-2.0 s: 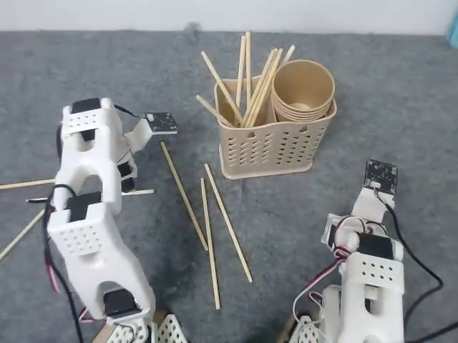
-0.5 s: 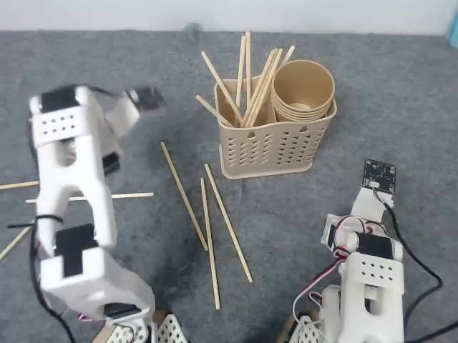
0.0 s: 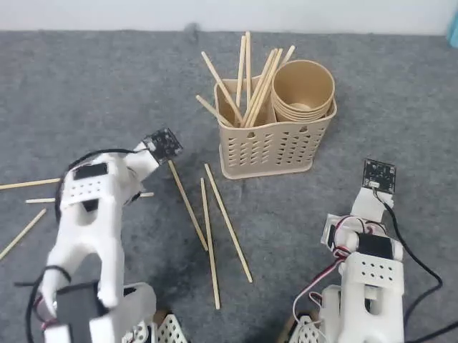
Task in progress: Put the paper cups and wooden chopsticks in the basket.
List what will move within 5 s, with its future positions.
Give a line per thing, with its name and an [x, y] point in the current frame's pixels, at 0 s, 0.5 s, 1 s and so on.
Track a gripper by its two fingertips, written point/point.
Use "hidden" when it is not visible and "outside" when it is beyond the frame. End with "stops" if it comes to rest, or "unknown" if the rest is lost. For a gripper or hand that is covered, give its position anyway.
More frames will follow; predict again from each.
wooden chopstick: [89, 198] [89, 198] [89, 199] [92, 199] [89, 219] [115, 174] [154, 108] [205, 47] [231, 65] [234, 86] [234, 96]
left gripper: [114, 189]/[127, 203] [120, 183]/[133, 198] [125, 184]/[134, 202] [137, 192]/[145, 209] [141, 195]/[146, 201] [135, 134]/[140, 136] [136, 51]/[144, 50] [175, 6]/[184, 5] [213, 16]/[223, 16] [151, 46]/[172, 47] [90, 95]/[118, 100]

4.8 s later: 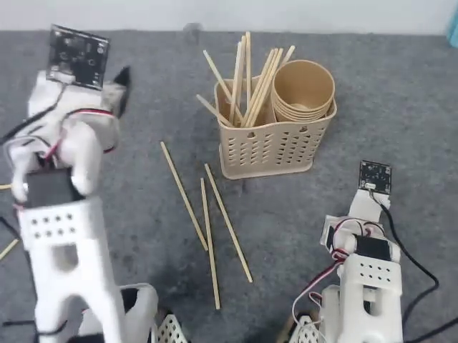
wooden chopstick: [234, 96] [234, 96] [234, 96] [234, 96] [234, 96] [234, 95] [236, 93] [245, 96] stops
wooden chopstick: [33, 183] [33, 183] [33, 183] [33, 183] [33, 183] [33, 186] [34, 201] [33, 196] [95, 136] [157, 76] [209, 34]
left gripper: [99, 66]/[128, 66] [77, 139]/[104, 152] [77, 157]/[97, 173] [73, 164]/[90, 180] [68, 170]/[80, 184] [66, 171]/[75, 182] [75, 169]/[79, 173] [67, 144]/[72, 149] [106, 93]/[113, 96] [146, 41]/[154, 42] [184, 2]/[194, 2]

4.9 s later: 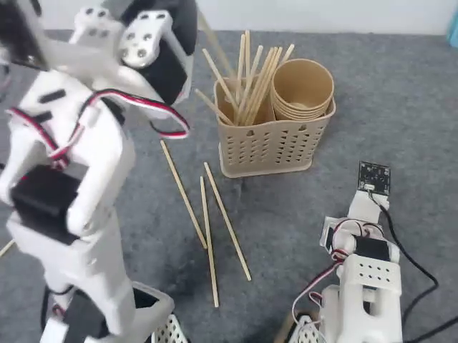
wooden chopstick: [206, 29] [222, 58] [230, 93] [228, 125] stops
wooden chopstick: [10, 245] [10, 245] [10, 245] [10, 245] [10, 245] [10, 245] hidden hidden [22, 269] hidden [111, 118]
left gripper: [177, 0]/[188, 0] [210, 12]/[219, 12] [209, 34]/[234, 37] [123, 60]/[180, 60] [27, 147]/[65, 155] [17, 197]/[41, 204] [28, 207]/[47, 213] [39, 212]/[51, 217] [34, 206]/[41, 209] [36, 166]/[43, 168] [62, 90]/[71, 90]

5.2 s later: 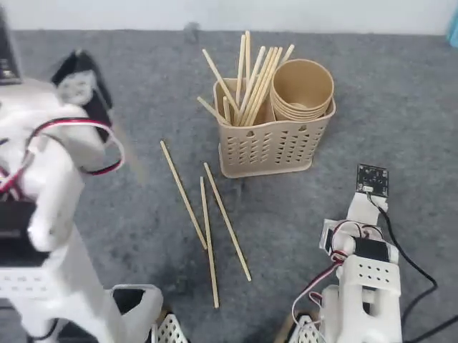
wooden chopstick: [247, 96] [247, 96] [248, 96] [248, 96] [248, 96] [248, 96] [248, 96] [246, 95] [245, 97] [259, 97] [259, 97]
wooden chopstick: [228, 127] [234, 130] [235, 130] [235, 130] [235, 130] [235, 130] [235, 130] [233, 129] [232, 129] [242, 129] [242, 129]
wooden chopstick: [111, 118] [184, 63] [213, 76] [230, 104] [242, 119] [242, 119] [242, 119] [239, 117] [237, 119] [247, 121] [247, 121]
left gripper: [74, 52]/[84, 51] [139, 9]/[149, 9] [186, 22]/[199, 25] [194, 49]/[215, 53] [89, 89]/[122, 83] [81, 167]/[105, 159] [99, 189]/[120, 182] stops
right gripper: [336, 236]/[351, 238] [336, 236]/[351, 238] [336, 236]/[351, 238] [336, 236]/[351, 238] [335, 236]/[349, 238] [317, 233]/[332, 232] [256, 220]/[271, 211] [218, 203]/[234, 193] [211, 203]/[227, 193] [214, 211]/[229, 200] [220, 227]/[234, 216]

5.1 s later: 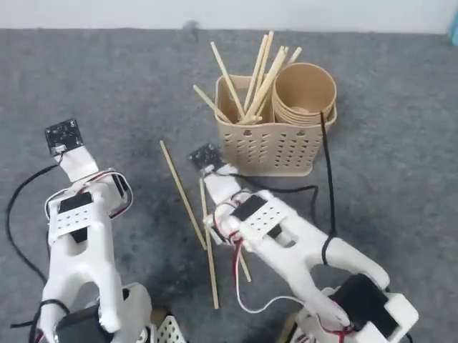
wooden chopstick: [228, 222] [228, 222] [226, 220] [220, 141] [250, 48] [251, 82] [245, 109] [245, 117] stops
wooden chopstick: [210, 243] [210, 243] [208, 243] [208, 243] [208, 243] [208, 243] [208, 243] [208, 243] [208, 243] [209, 242] [215, 234]
right gripper: [221, 230]/[235, 219] [220, 217]/[229, 212] [218, 212]/[224, 208] [213, 133]/[223, 129] [247, 30]/[260, 30] [245, 53]/[260, 49] [218, 107]/[237, 100] [205, 194]/[223, 182] [203, 219]/[219, 209] [204, 224]/[214, 218] [204, 213]/[210, 210]

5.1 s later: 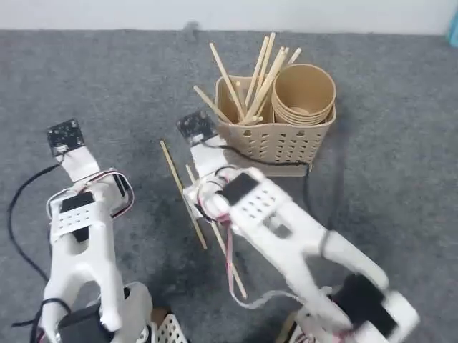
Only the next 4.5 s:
wooden chopstick: [216, 232] [202, 146] [252, 50] [260, 68] [251, 81] [243, 93] [240, 99] stops
wooden chopstick: [184, 195] [184, 195] [184, 195] [184, 195] [184, 195] [184, 195] [184, 195] [184, 195] [184, 195] [174, 177]
left gripper: [100, 191]/[122, 183] [100, 191]/[122, 183] [100, 191]/[122, 183] [100, 191]/[122, 183] [107, 189]/[129, 181] [113, 187]/[135, 180] [127, 178]/[148, 171] [145, 164]/[164, 158] [156, 162]/[167, 158] [150, 141]/[157, 138]
right gripper: [203, 211]/[210, 207] [190, 116]/[199, 112] [245, 24]/[256, 19] [253, 35]/[263, 33] [294, 117]/[308, 117] [336, 199]/[354, 201] [350, 235]/[370, 239] [346, 241]/[365, 245] stops

